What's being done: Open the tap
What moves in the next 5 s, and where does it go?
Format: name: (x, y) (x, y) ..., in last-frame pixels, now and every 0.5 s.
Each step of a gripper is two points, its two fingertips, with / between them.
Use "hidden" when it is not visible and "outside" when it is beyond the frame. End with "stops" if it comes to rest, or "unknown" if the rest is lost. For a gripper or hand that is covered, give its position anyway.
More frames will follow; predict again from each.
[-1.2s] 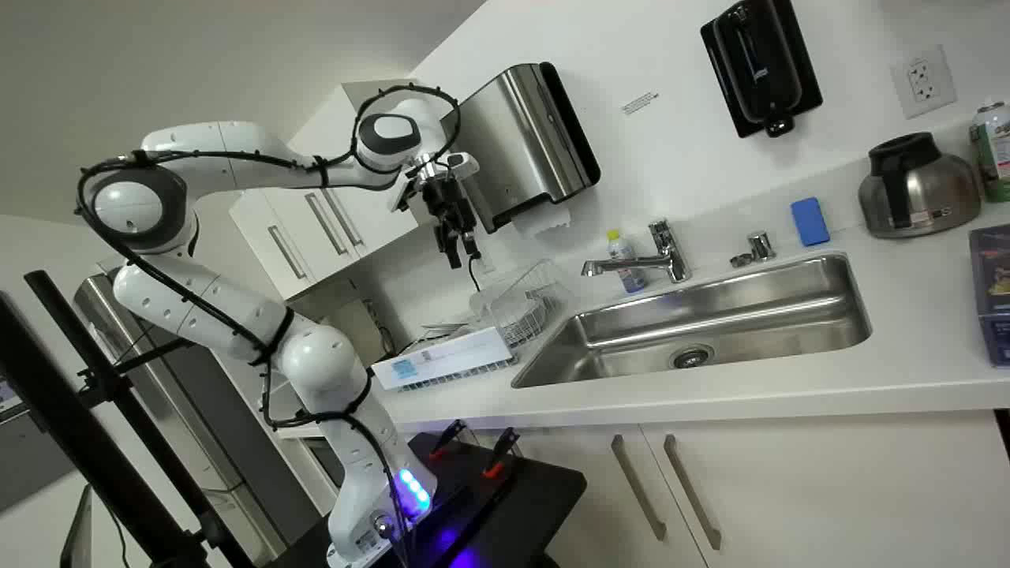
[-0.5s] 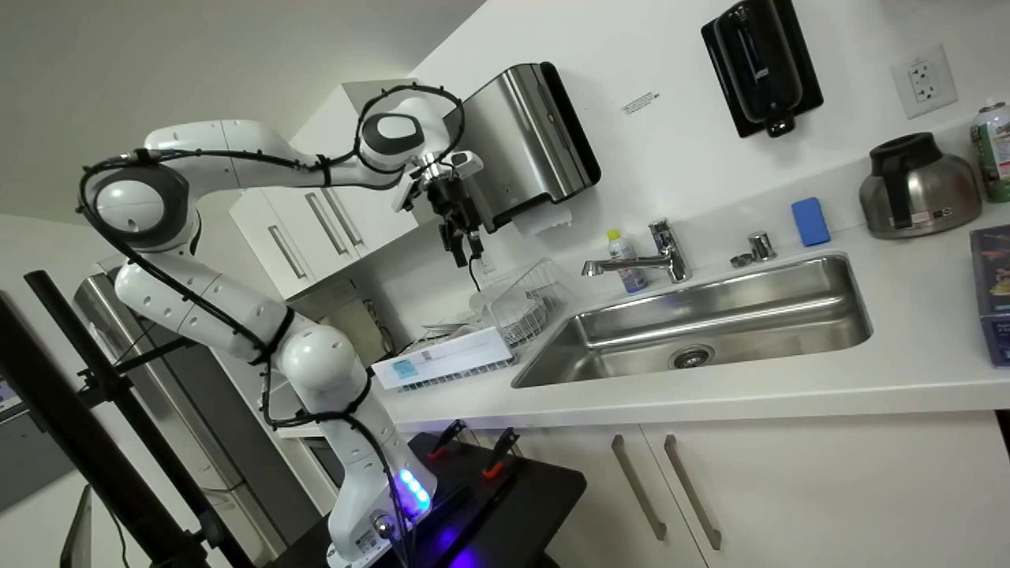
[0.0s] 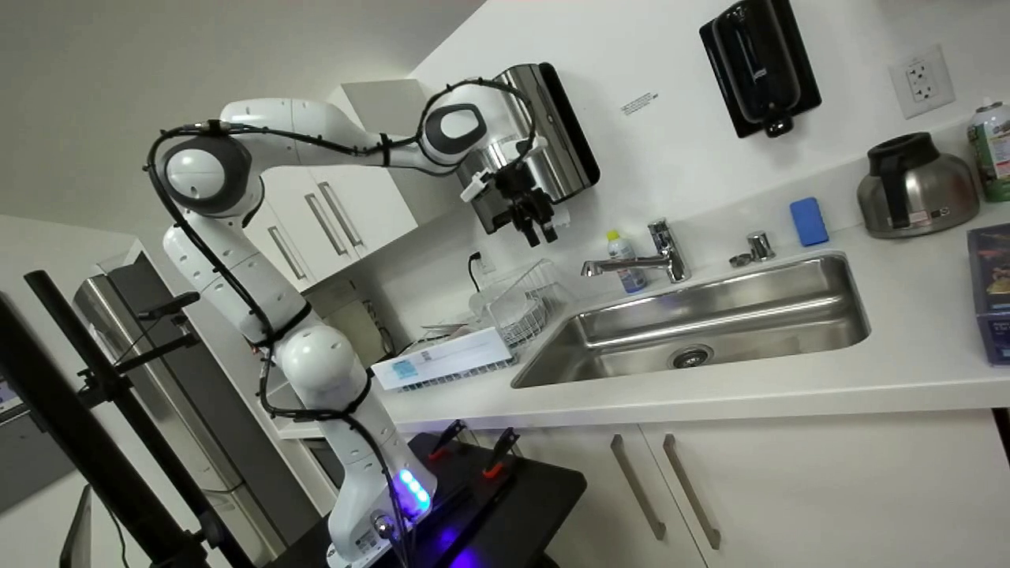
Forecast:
gripper: (554, 240)/(537, 245) (579, 232)/(562, 233) (593, 229)/(576, 224) (615, 231)/(595, 214) (619, 235)/(599, 216) (635, 239)/(618, 214) (645, 238)/(630, 209) (646, 240)/(632, 211) (647, 241)/(633, 213) (653, 239)/(639, 211) (654, 231)/(647, 218)

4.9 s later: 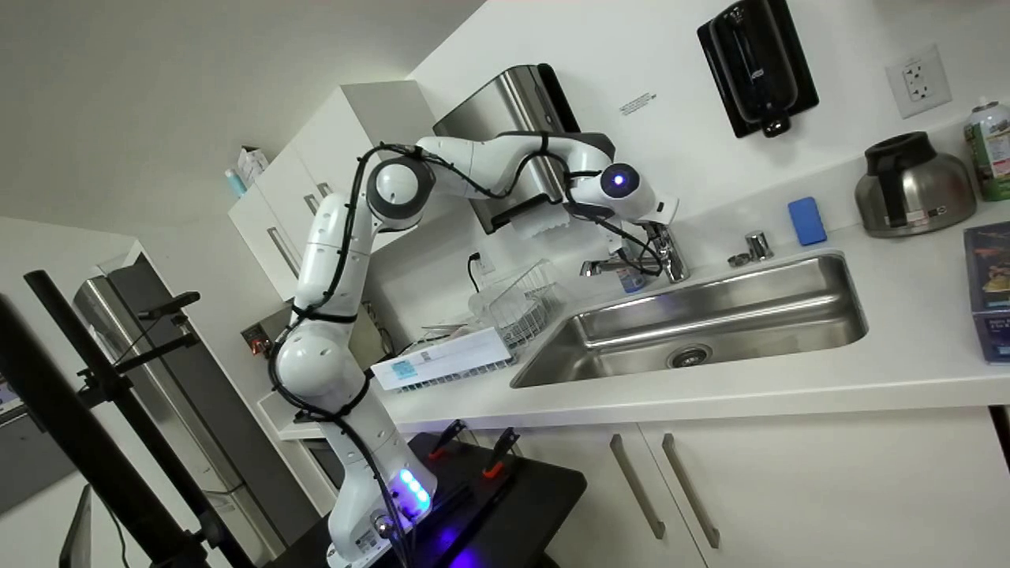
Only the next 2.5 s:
gripper: (654, 233)/(645, 216) (653, 224)/(651, 220) (651, 218)/(649, 215) (655, 213)/(651, 205) (660, 202)/(646, 180) (642, 209)/(626, 187)

